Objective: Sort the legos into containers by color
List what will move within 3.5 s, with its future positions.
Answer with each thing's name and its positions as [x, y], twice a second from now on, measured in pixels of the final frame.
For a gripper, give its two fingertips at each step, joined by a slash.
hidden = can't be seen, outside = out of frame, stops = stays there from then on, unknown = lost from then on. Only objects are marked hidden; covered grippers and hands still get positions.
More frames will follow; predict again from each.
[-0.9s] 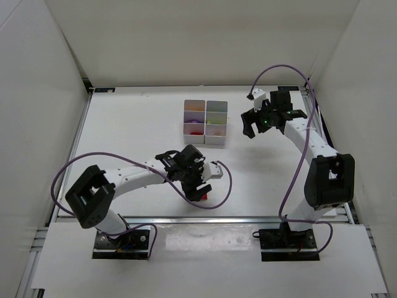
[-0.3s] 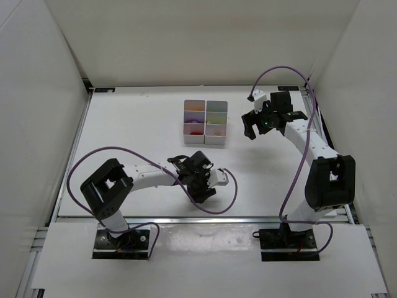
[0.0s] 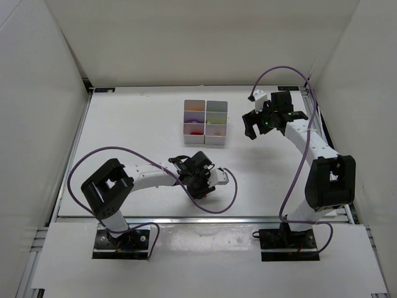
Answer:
red lego brick: [203, 196] hidden hidden hidden hidden hidden [198, 132] [198, 132]
robot's left gripper: [200, 191]/[201, 198] [200, 156]/[205, 161] [189, 129]/[194, 134] [190, 119]/[196, 123] [193, 119]/[199, 123] [193, 122]/[199, 126] [189, 118]/[203, 128] [147, 107]/[168, 112]
robot's right gripper: [246, 133]/[262, 124] [246, 133]/[262, 124] [246, 133]/[262, 124] [247, 133]/[262, 124] [247, 133]/[263, 124] [248, 133]/[263, 124] [248, 133]/[263, 123] [255, 129]/[273, 123]

